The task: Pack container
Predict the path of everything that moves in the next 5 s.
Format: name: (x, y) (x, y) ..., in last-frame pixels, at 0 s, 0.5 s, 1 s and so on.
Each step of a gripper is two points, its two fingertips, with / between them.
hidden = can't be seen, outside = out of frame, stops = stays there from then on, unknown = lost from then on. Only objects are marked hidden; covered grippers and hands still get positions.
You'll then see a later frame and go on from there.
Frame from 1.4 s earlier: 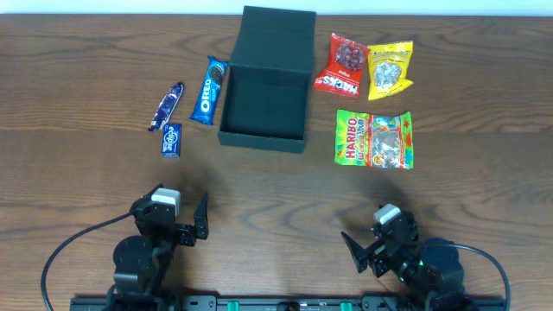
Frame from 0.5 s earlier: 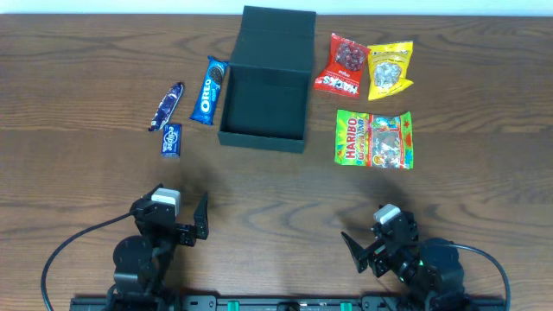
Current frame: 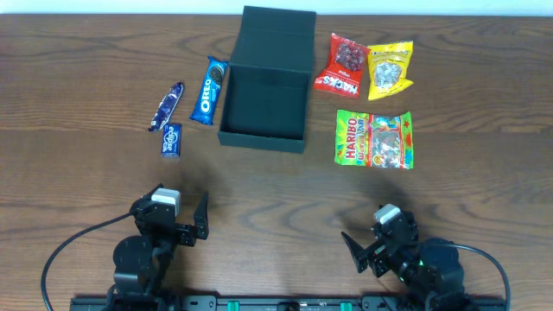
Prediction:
left gripper: (161, 185)/(206, 193) (161, 185)/(206, 193) (161, 185)/(206, 193) (161, 185)/(206, 193) (161, 185)/(206, 193) (172, 178)/(215, 189) (176, 141)/(217, 150) (183, 116)/(221, 124) (195, 106)/(225, 113) (211, 112)/(235, 117) (217, 113)/(238, 117)
right gripper: (341, 232)/(380, 206) (340, 225)/(369, 206) (338, 218)/(358, 206) (333, 211)/(351, 200) (330, 212)/(355, 201) (343, 192)/(380, 188) (349, 182)/(390, 183) (352, 179)/(393, 181) stops

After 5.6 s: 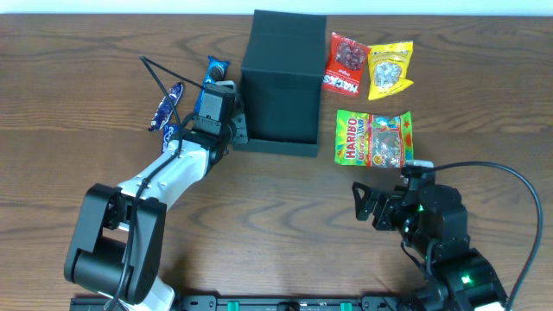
green Haribo bag: (374, 139) (374, 139) (374, 139) (374, 139) (374, 138) (373, 140) (372, 142) (370, 147) (373, 151) stops
left gripper: (226, 115)/(245, 119) (216, 109)/(244, 112) (206, 102)/(244, 105) (200, 98)/(244, 100) (200, 98)/(244, 101) (200, 98)/(244, 101) (200, 99)/(244, 102) (195, 102)/(239, 106) (180, 109)/(226, 113) stops
right gripper: (353, 183)/(396, 186) (356, 173)/(397, 175) (359, 163)/(398, 164) (362, 155)/(399, 156) (365, 149)/(397, 151) (363, 135)/(396, 137) (362, 135)/(391, 136) (364, 134)/(392, 133) (367, 123)/(404, 122) (357, 138)/(394, 137) (359, 142)/(382, 142)

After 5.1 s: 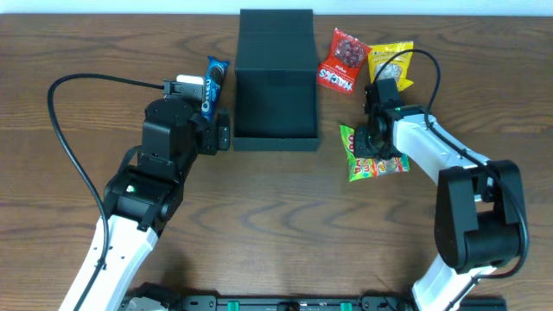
green Haribo bag: (375, 150) (336, 111) (301, 83) (287, 101) (279, 112) stops
left gripper: (177, 111)/(224, 113) (147, 106)/(197, 105) (121, 100)/(174, 97) (111, 93)/(165, 89) (105, 88)/(159, 84) (112, 85)/(165, 81) (146, 80)/(191, 82) (176, 86)/(212, 93) (188, 95)/(219, 102) (195, 98)/(217, 104) (200, 98)/(214, 103)
right gripper: (360, 143)/(380, 143) (329, 112)/(343, 107) (301, 91)/(310, 80) (285, 104)/(295, 90) (277, 107)/(290, 88) (285, 93)/(302, 70) (304, 84)/(319, 61) (315, 85)/(327, 61) (317, 86)/(328, 62) stops

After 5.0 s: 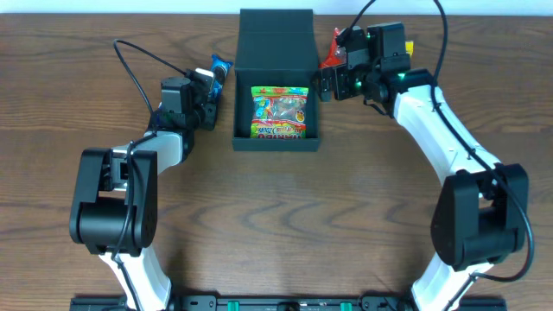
blue Oreo pack: (211, 90) (211, 89) (212, 96) (211, 95) (208, 93) (217, 59) (250, 71) (252, 90) (252, 101) (251, 108) (251, 108)
left gripper: (200, 99)/(214, 104) (198, 94)/(214, 98) (199, 96)/(219, 98) (198, 101)/(219, 103) (198, 105)/(219, 107) (208, 83)/(227, 85) (239, 92)/(258, 95) (243, 105)/(261, 107) (239, 98)/(260, 100) (211, 73)/(244, 74) (166, 70)/(211, 68)
right gripper: (319, 86)/(330, 62) (340, 75)/(352, 53) (355, 70)/(366, 49) (357, 71)/(368, 50) (357, 74)/(368, 51) (357, 74)/(368, 52) (357, 74)/(368, 52) (357, 74)/(368, 52) (357, 74)/(368, 52) (352, 71)/(366, 50) (350, 56)/(376, 46)

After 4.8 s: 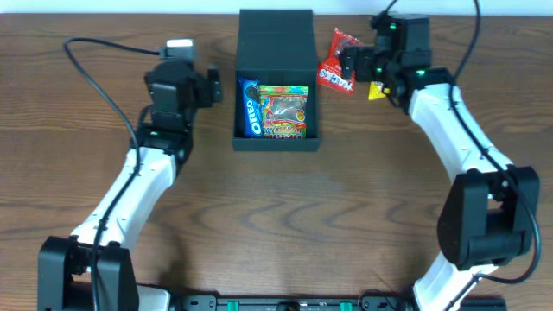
yellow candy bag: (390, 70) (390, 70) (392, 69) (396, 63) (364, 47) (282, 83) (281, 97) (283, 94) stops
left gripper: (169, 69)/(213, 67) (160, 71)/(205, 70) (160, 72)/(205, 71) (159, 70)/(204, 69) (144, 59)/(190, 56) (118, 59)/(165, 52) (119, 59)/(165, 53) (120, 63)/(167, 57) (122, 67)/(168, 61) stops
right gripper: (342, 64)/(363, 47) (365, 41)/(401, 45) (373, 54)/(403, 58) (381, 57)/(399, 60) (354, 46)/(368, 45) (278, 86)/(287, 76) (278, 97)/(287, 86) (287, 87)/(299, 72) (296, 78)/(311, 59) (296, 104)/(316, 100) (298, 109)/(315, 105)

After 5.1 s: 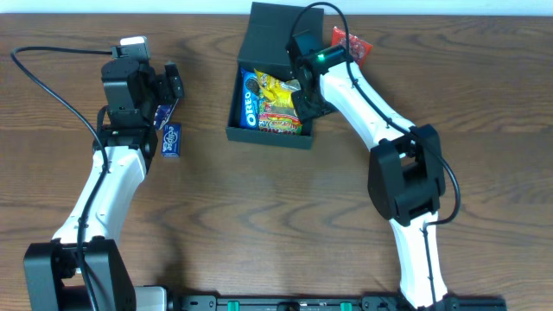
dark green box with lid: (277, 76) (276, 74) (275, 73) (274, 74) (266, 92) (256, 109) (263, 99) stops
green Haribo bag: (278, 107) (279, 105) (277, 104) (279, 105) (280, 122) (275, 139) (272, 135) stops
blue Oreo pack: (250, 99) (251, 98) (249, 98) (251, 102) (252, 126) (247, 147) (241, 131) stops
yellow candy bag: (283, 92) (283, 91) (283, 92) (283, 93) (280, 106) (274, 120) (275, 119) stops
right gripper: (299, 111)/(314, 105) (300, 109)/(314, 103) (300, 107)/(314, 101) (304, 106)/(318, 100) (303, 113)/(318, 106) (295, 121)/(313, 116) (294, 121)/(313, 119) (293, 117)/(312, 116) (291, 99)/(317, 98) (306, 84)/(332, 88) (322, 69)/(347, 77)

